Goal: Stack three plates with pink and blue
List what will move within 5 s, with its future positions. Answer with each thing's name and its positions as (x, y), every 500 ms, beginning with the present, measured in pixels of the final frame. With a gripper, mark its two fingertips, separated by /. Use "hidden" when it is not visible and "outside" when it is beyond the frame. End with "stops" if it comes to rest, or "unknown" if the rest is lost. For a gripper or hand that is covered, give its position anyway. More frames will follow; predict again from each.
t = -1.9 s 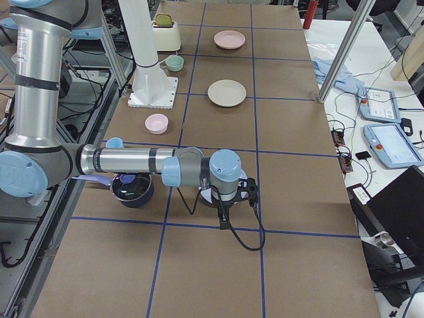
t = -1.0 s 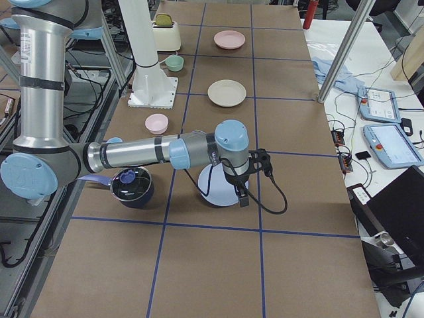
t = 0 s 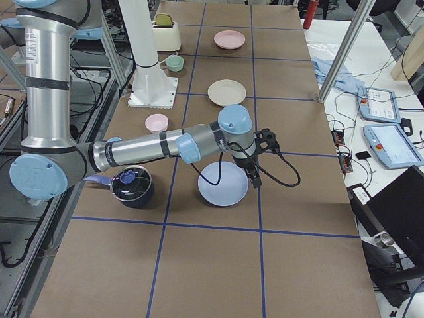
pink plate: (229, 40) (229, 40) (229, 40) (229, 40) (230, 38) (231, 35) (232, 33) (230, 52) (228, 72) (227, 87) (227, 90)
robot's left gripper: (251, 2)/(246, 7) (242, 20)/(239, 25) (237, 28)/(234, 32) (233, 34)/(231, 37) (231, 35)/(231, 36) (232, 30)/(232, 30) (236, 26)/(236, 26) (236, 47)/(236, 48) (233, 71)/(233, 72) (229, 77)/(229, 78) (229, 78)/(229, 79)

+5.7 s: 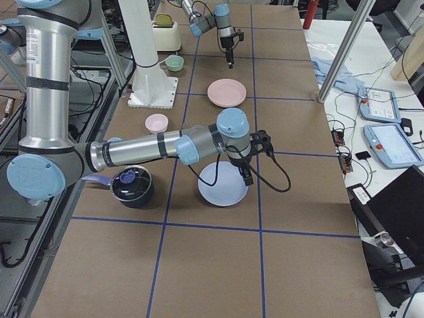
blue plate: (223, 184) (223, 184) (223, 184) (223, 184) (221, 183) (219, 182) (220, 176) (232, 157) (242, 130) (245, 97) (235, 89)
robot's left gripper: (232, 66)/(231, 70) (239, 40)/(235, 45) (243, 33)/(238, 38) stops
robot's right gripper: (240, 162)/(248, 182) (231, 164)/(236, 183) (225, 186)/(227, 204) (222, 197)/(223, 207) (220, 198)/(221, 207) (219, 205)/(220, 206) (222, 202)/(222, 203) (229, 187)/(229, 188) (244, 150)/(244, 151) (243, 111)/(243, 111) (229, 97)/(229, 98)

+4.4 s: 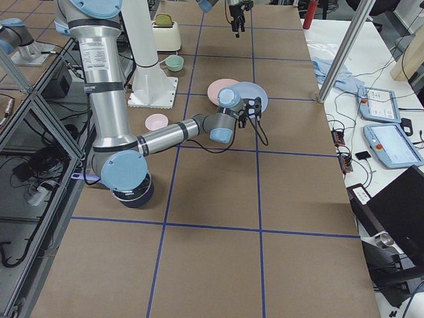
blue plate: (247, 99) (237, 91) (228, 84) (227, 88) stops
robot's left gripper: (243, 33)/(238, 39) (243, 33)/(238, 39) (243, 34)/(238, 39) (243, 34)/(238, 39) (244, 31)/(239, 36) (251, 6)/(244, 14) outside outside outside stops
robot's right gripper: (245, 118)/(245, 119) (232, 98)/(232, 98) (226, 98)/(226, 99) (228, 95)/(227, 107) (238, 99)/(238, 112) (251, 117)/(257, 130) (248, 153)/(257, 170) (230, 183)/(236, 203) (219, 186)/(223, 207) (216, 188)/(219, 209) (216, 188)/(219, 210)

